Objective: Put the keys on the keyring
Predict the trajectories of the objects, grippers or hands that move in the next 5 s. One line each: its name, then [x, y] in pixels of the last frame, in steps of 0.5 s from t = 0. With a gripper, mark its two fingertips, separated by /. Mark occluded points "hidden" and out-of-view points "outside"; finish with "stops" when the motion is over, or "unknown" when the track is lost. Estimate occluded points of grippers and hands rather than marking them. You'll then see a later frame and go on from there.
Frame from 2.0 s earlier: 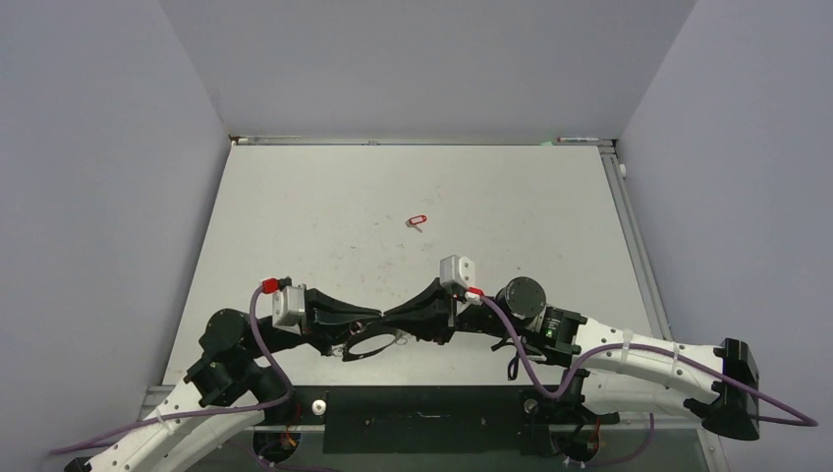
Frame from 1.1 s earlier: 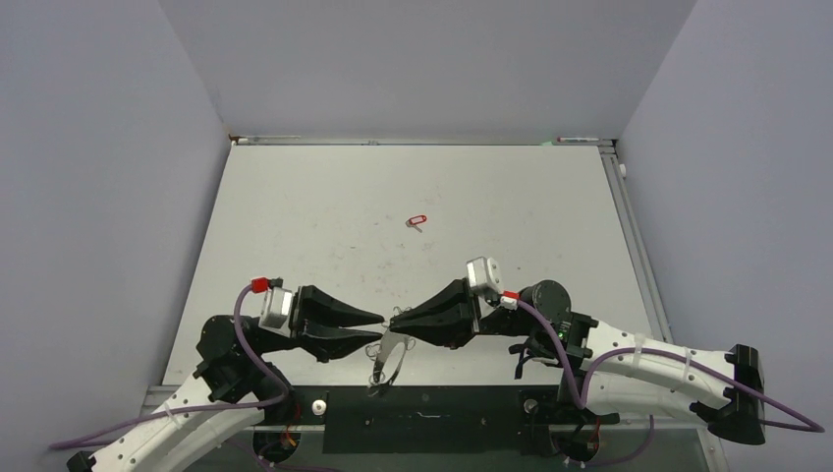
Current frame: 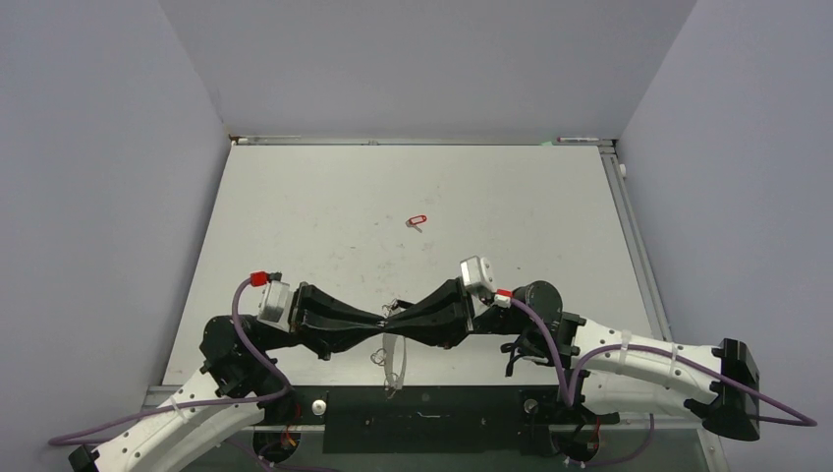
metal ring plate with small keyrings: [393, 349] [382, 342] [386, 335] [372, 321] [359, 368] stops
key with black tag: [398, 306] [391, 301] [384, 297] [373, 287] [341, 340] [330, 352] stops
robot's left gripper: [385, 319]/[384, 326] [379, 316]/[379, 320] [378, 307]/[378, 310] [365, 294]/[366, 297] [356, 290]/[358, 292] [329, 269]/[331, 271] [310, 260]/[314, 261] stops
robot's right gripper: [384, 327]/[384, 322] [382, 326]/[381, 315] [386, 328]/[387, 291] [399, 220]/[429, 206] [409, 215]/[436, 210] [375, 301]/[394, 284] [345, 358]/[362, 343] [362, 345]/[381, 337] [384, 329]/[408, 317] [352, 367]/[371, 353] [346, 364]/[365, 352]

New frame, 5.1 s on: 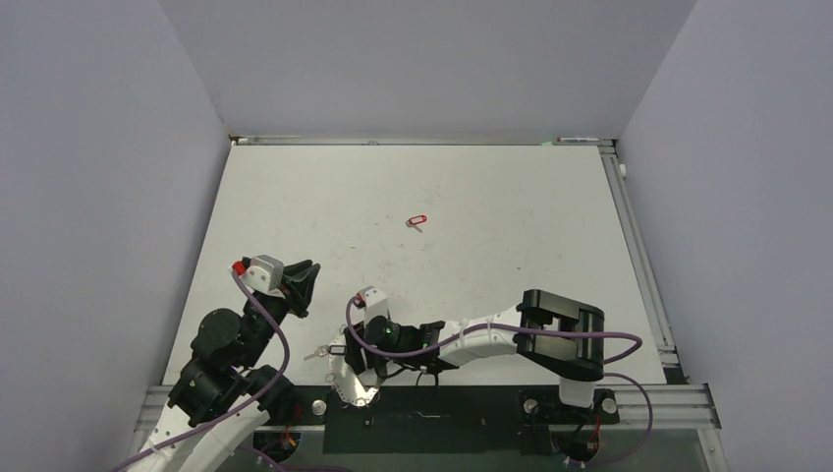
metal ring plate with small keyrings: [355, 370] [398, 343] [436, 318] [435, 314] [435, 313] [435, 313] [435, 313] [434, 313] [433, 315] [426, 321] [418, 330]
key with black tag: [328, 352] hidden hidden hidden hidden hidden hidden hidden hidden [412, 328] [406, 322]
robot's left gripper: [311, 260]/[318, 263] [324, 263]/[330, 266] [342, 277]/[361, 290] [334, 277]/[354, 297] [333, 279]/[353, 298] [333, 279]/[353, 298] [334, 279]/[353, 298] [334, 279]/[353, 298] [334, 280]/[353, 298] [341, 285]/[358, 307] [368, 304]/[375, 324]
robot's right gripper: [348, 357]/[368, 345] [397, 316]/[419, 307] [413, 303]/[435, 287] [408, 328]/[417, 304] [411, 327]/[417, 308] [411, 326]/[415, 313] [409, 322]/[413, 308] [408, 319]/[409, 313] [406, 320]/[407, 317] [406, 319]/[407, 316] [404, 309]/[405, 305]

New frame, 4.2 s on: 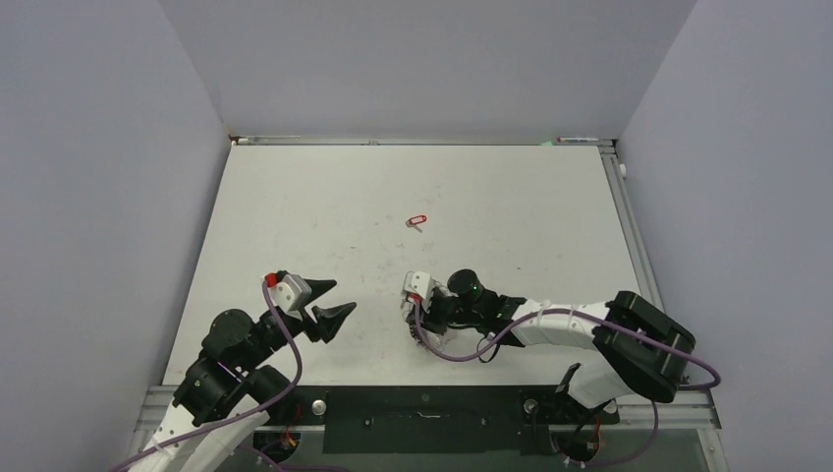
metal ring plate with small keyrings: [431, 316] [422, 325] [414, 334] [406, 340] [406, 340] [397, 343] [391, 341] [386, 338] stops
key with black tag: [415, 331] [409, 325] [403, 319] [396, 313] [389, 319] [387, 318] [384, 314] [382, 311] [384, 308] hidden hidden
robot's left gripper: [336, 282]/[354, 301] [353, 294]/[364, 313] [378, 306]/[382, 323] [386, 306]/[387, 318] [387, 313]/[387, 321] [387, 309]/[388, 324] [388, 312]/[388, 321] [387, 310]/[387, 318] [381, 298]/[384, 321] [382, 308]/[383, 316] [378, 314]/[379, 317]
robot's right gripper: [407, 319]/[408, 316] [405, 317]/[405, 313] [403, 308]/[404, 303] [399, 317]/[399, 312] [392, 321]/[392, 316] [388, 319]/[388, 315] [387, 319]/[387, 314] [386, 316]/[386, 312] [384, 321]/[384, 315] [380, 319]/[380, 313] [375, 318]/[375, 312]

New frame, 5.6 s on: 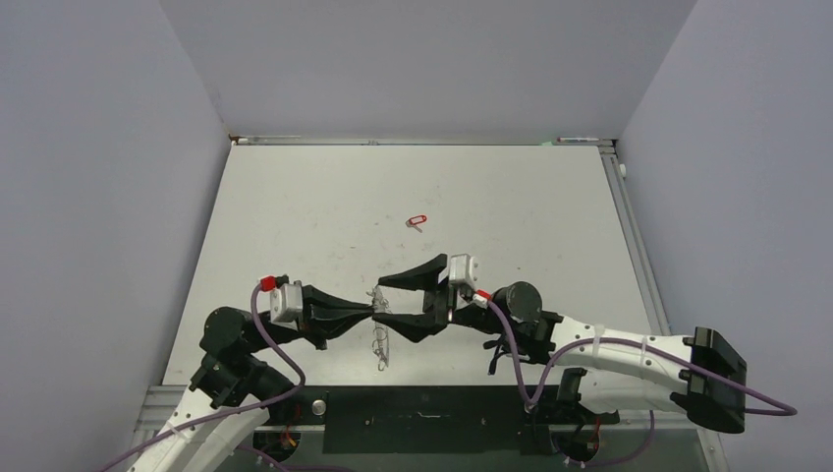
metal ring plate with small keyrings: [381, 327] [371, 331] [358, 332] stops
key with red tag: [415, 223] [415, 223] hidden [415, 223] [415, 223] [414, 223] hidden [427, 278] hidden [428, 280] [428, 280]
key with black tag: [376, 300] [365, 305] [349, 307] stops
robot's left gripper: [374, 306]/[374, 310] [364, 307]/[364, 310] [351, 311]/[352, 314] stops
robot's right gripper: [373, 313]/[379, 279] [395, 233]/[422, 213] [403, 226]/[422, 219] [408, 216]/[421, 215] [404, 221]/[414, 221] [407, 223]/[410, 223] [410, 250]/[414, 249] [434, 257]/[437, 255] [427, 275]/[442, 268] [418, 269]/[432, 260] [422, 274]/[432, 267]

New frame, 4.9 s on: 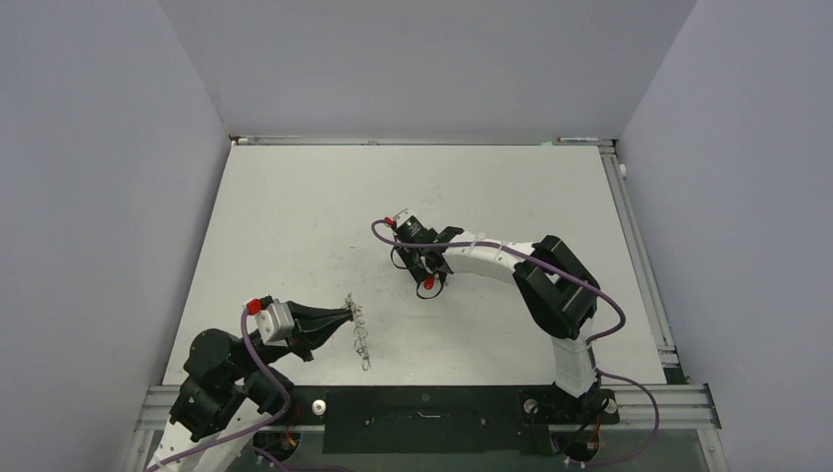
metal ring plate with small keyrings: [358, 332] [358, 332] [358, 332] [358, 332] [363, 332] [372, 327] stops
key with red tag: [428, 280] [429, 282] [432, 282] [421, 275] [414, 289] [412, 296] [400, 306] [386, 318] [379, 318] stops
key with black tag: [350, 308] [350, 308] [350, 308] [350, 308] [356, 307] [365, 301] stops
robot's left gripper: [350, 310]/[352, 312] [351, 310]/[352, 312] [351, 309]/[352, 312] [351, 309]/[352, 312] [355, 310]/[356, 313] [364, 304]/[365, 307] stops
robot's right gripper: [421, 274]/[432, 267] [425, 275]/[432, 270] [432, 271]/[434, 269] [420, 256]/[423, 254] [408, 283]/[409, 280] [409, 288]/[410, 284] [397, 296]/[397, 292] [382, 312]/[382, 307] [376, 310]/[376, 306] [369, 311]/[370, 307] [368, 308]/[369, 303]

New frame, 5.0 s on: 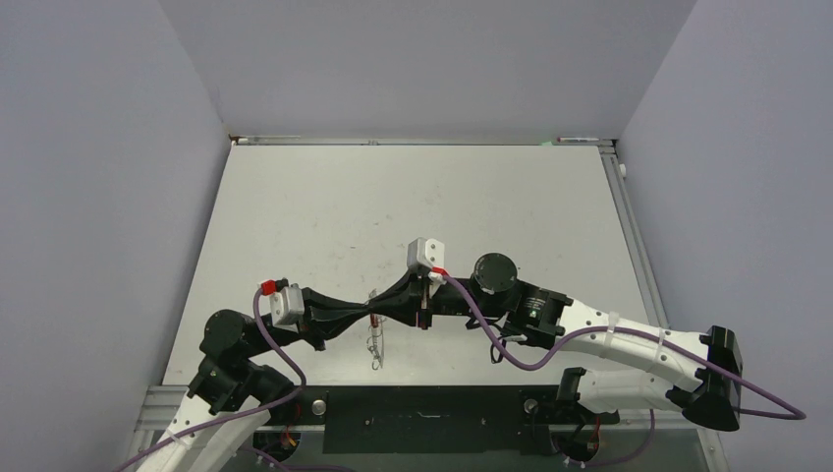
robot's right gripper: [368, 308]/[368, 303] [366, 304]/[367, 300] [369, 300]/[370, 296] [370, 300]/[371, 295] [369, 302]/[374, 286] [373, 301]/[379, 280] [380, 302]/[385, 280] [382, 321]/[383, 301] [372, 320]/[372, 307] [371, 316]/[370, 310] [374, 312]/[374, 307]

